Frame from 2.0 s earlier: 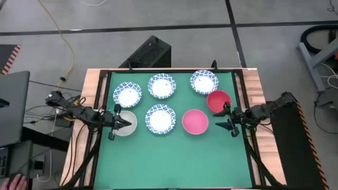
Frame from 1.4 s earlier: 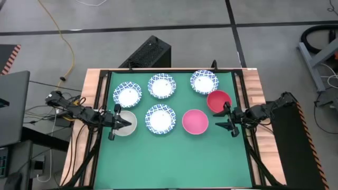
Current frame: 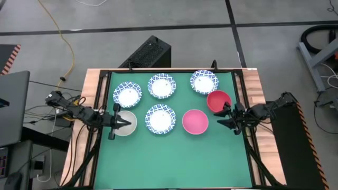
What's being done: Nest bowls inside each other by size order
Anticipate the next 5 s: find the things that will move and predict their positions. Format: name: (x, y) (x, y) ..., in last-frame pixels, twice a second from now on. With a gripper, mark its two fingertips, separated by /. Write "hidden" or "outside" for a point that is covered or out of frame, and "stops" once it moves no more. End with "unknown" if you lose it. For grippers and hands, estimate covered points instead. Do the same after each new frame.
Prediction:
blue patterned paper bowl: (162, 86) (162, 86) (162, 86) (162, 86) (162, 86) (162, 86) (162, 86) (162, 86) (162, 86) (162, 86) (168, 80)
robot's left gripper: (131, 124)/(131, 124) (131, 123)/(131, 123) (125, 105)/(125, 105) (120, 94)/(120, 95) (122, 95)/(123, 98) (117, 87)/(119, 90) stops
robot's right gripper: (217, 121)/(214, 114) (216, 118)/(214, 111) (220, 103)/(220, 95) (210, 87)/(215, 79) (199, 88)/(204, 79) (184, 75)/(190, 71) (177, 79)/(182, 76) (170, 79)/(176, 77) (170, 83)/(176, 81) (172, 83)/(173, 83) (174, 76)/(174, 76)

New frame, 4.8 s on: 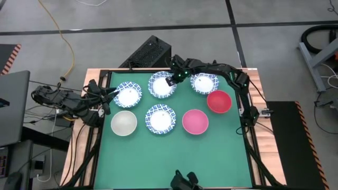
blue patterned paper bowl: (162, 85) (178, 72) (194, 70) (202, 73) (204, 79) stops
robot's right gripper: (172, 82)/(172, 82) (191, 69)/(191, 69) (208, 66)/(208, 66) (214, 75)/(214, 75) (214, 80)/(214, 80) (213, 80)/(215, 80) (212, 80)/(216, 80) (214, 73)/(218, 73) (195, 79)/(197, 77) (174, 100)/(176, 97) (170, 107)/(172, 104)

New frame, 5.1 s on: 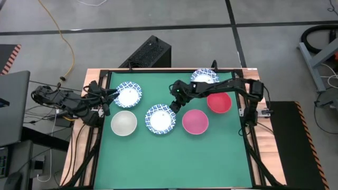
blue patterned paper bowl: (161, 119) (161, 119) (161, 119) (161, 119) (160, 117) (159, 115) (159, 112) (159, 104) (162, 92) (170, 79) (184, 68)
robot's right gripper: (170, 109)/(173, 106) (170, 112)/(172, 109) (170, 112)/(172, 110) (170, 112)/(171, 111) (171, 112)/(171, 112) (167, 108)/(167, 108) (168, 103)/(169, 102) (169, 96)/(169, 96) (173, 85)/(173, 85) (181, 74)/(181, 74) (197, 62)/(197, 62)

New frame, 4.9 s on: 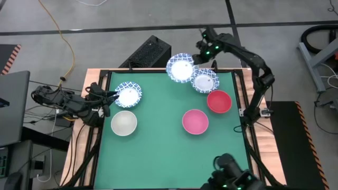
blue patterned paper bowl: (182, 68) (194, 68) (205, 68) (205, 73) (205, 76) (205, 77) stops
robot's right gripper: (194, 64)/(194, 64) (213, 60)/(213, 60) (216, 68)/(217, 68) (215, 74)/(215, 74) (216, 77)/(216, 77) stops

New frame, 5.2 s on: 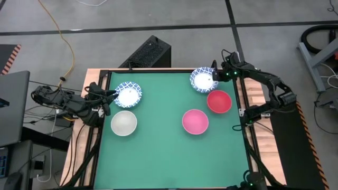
robot's left gripper: (117, 91)/(119, 94) (117, 91)/(119, 95) (117, 91)/(119, 95) (120, 90)/(122, 92) (123, 83)/(126, 85) (119, 83)/(122, 85) (119, 86)/(123, 88) (119, 81)/(122, 84) (119, 82)/(123, 84) (119, 82)/(122, 84) (124, 89)/(127, 91)
robot's right gripper: (213, 79)/(216, 79) (214, 79)/(218, 79) (212, 70)/(216, 70) (195, 74)/(198, 72) (192, 81)/(195, 78) (192, 83)/(195, 80) (192, 86)/(195, 83) (192, 88)/(194, 85) (190, 92)/(192, 88) (188, 96)/(191, 92) (187, 97)/(189, 93)

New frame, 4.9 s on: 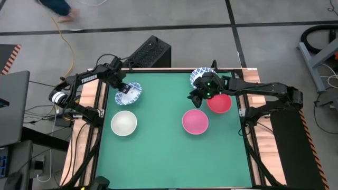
blue patterned paper bowl: (128, 93) (133, 100) (137, 101) (137, 101) (138, 101) (142, 100) (152, 94) (158, 92) (159, 92) (160, 91) (164, 85)
robot's left gripper: (122, 89)/(125, 90) (124, 86)/(127, 88) (129, 90)/(132, 92) (128, 92)/(131, 95) (128, 95)/(130, 97) (133, 96)/(133, 96) (144, 87)/(144, 87) (151, 85)/(151, 85) (151, 85)/(151, 85) stops
robot's right gripper: (187, 98)/(190, 94) (187, 97)/(189, 93) (187, 97)/(189, 93) (187, 97)/(189, 93) (187, 97)/(189, 93) (189, 92)/(193, 89) (185, 90)/(189, 87) (175, 92)/(178, 89) (172, 95)/(175, 92) (172, 93)/(174, 91) (173, 92)/(173, 92)

